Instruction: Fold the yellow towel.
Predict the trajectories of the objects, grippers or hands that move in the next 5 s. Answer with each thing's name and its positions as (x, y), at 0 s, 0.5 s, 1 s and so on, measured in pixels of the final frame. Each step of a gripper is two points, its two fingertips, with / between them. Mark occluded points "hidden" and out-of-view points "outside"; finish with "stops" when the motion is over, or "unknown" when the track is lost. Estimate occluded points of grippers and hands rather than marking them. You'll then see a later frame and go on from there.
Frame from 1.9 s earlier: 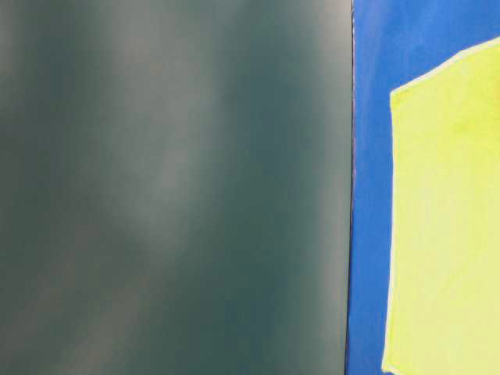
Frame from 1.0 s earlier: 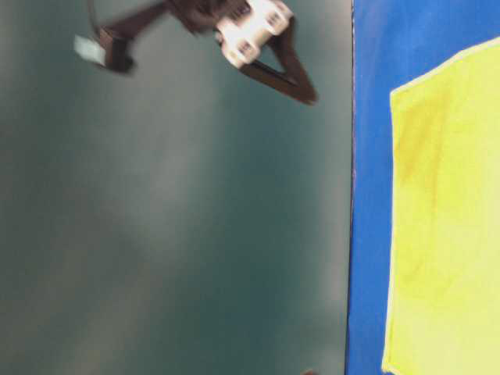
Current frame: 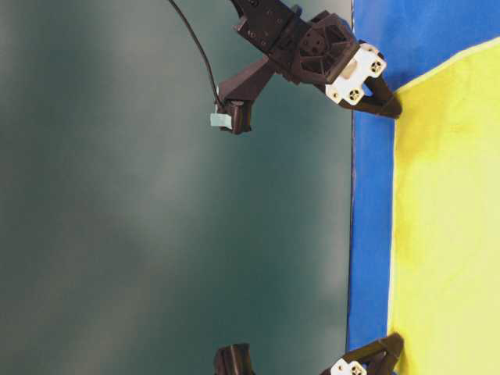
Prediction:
yellow towel: (448, 217) (444, 218) (429, 220) (437, 217) (463, 204) (473, 202) (477, 202) (477, 202) (477, 202) (476, 202) (471, 206)
left gripper: (396, 334)/(402, 341) (383, 343)/(387, 347) (348, 351)/(352, 355) outside outside outside outside outside outside outside outside
right gripper: (396, 118)/(401, 113) (384, 116)/(387, 112) (343, 114)/(347, 110) (352, 103)/(356, 99) (411, 77)/(417, 72) (451, 69)/(457, 63) (432, 65)/(452, 55) (428, 71)/(444, 62) (462, 74)/(469, 68) (459, 74)/(464, 69) (438, 75)/(444, 70)

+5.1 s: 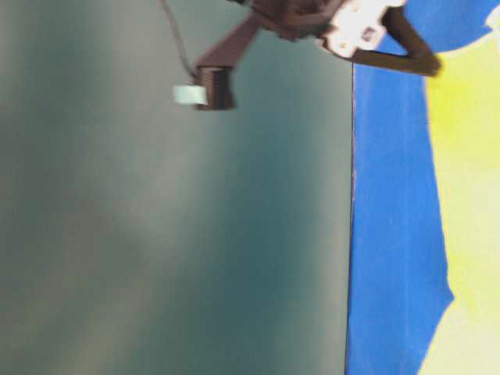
yellow towel: (470, 206) (402, 219) (384, 227) (381, 204) (395, 144) (411, 50) (433, 30) (444, 98) (446, 113) (448, 130) (448, 141)
left gripper: outside outside outside (297, 261)/(308, 267) (323, 116)/(336, 125) (344, 8)/(358, 16) outside (493, 132)/(498, 140) (498, 156)/(498, 166) (491, 155)/(498, 189) (410, 184)/(444, 223)
right gripper: (434, 75)/(439, 70) (314, 68)/(320, 62) (302, 75)/(308, 70) (279, 125)/(284, 121) (269, 152)/(273, 148) (286, 83)/(290, 79) (313, 58)/(317, 54) (327, 141)/(332, 136) (338, 159)/(343, 155) (346, 170)/(352, 165) (317, 154)/(323, 149)

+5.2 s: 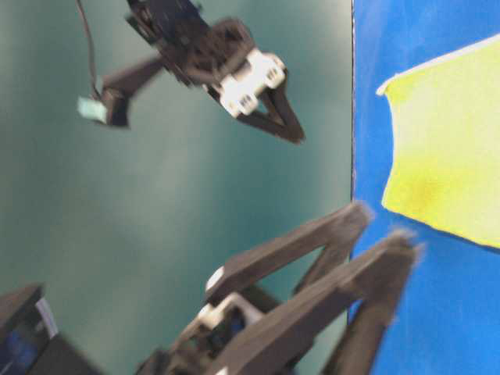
yellow towel: (448, 144) (448, 144) (448, 144) (448, 144) (448, 144) (448, 144) (448, 144) (444, 144) (429, 145) (424, 143) (447, 140)
left gripper: (364, 206)/(411, 239) (232, 312)/(243, 336) (225, 369)/(234, 373) (275, 303)/(283, 307) (326, 237)/(333, 241) (369, 195)/(375, 199) (394, 192)/(399, 196) (379, 196)/(383, 200) (346, 200)/(350, 204) (350, 213)/(356, 218) (422, 232)/(432, 236)
right gripper: (298, 143)/(304, 138) (237, 33)/(242, 30) outside outside outside (393, 98)/(398, 93) (401, 103)/(405, 99) (388, 104)/(392, 100) (355, 107)/(359, 102) (352, 93)/(358, 88) (415, 75)/(421, 69)

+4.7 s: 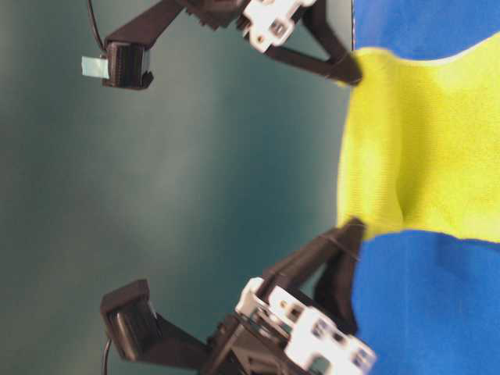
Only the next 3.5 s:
yellow towel: (423, 142) (461, 138) (470, 138) stops
left gripper: (355, 220)/(362, 225) (462, 238)/(475, 243) (492, 242)/(498, 245) (497, 242)/(498, 308) (384, 292)/(425, 328) outside outside outside
right gripper: (355, 84)/(361, 79) (452, 70)/(458, 63) (487, 63)/(495, 56) (481, 48)/(498, 39) (384, 23)/(411, 6) outside outside outside

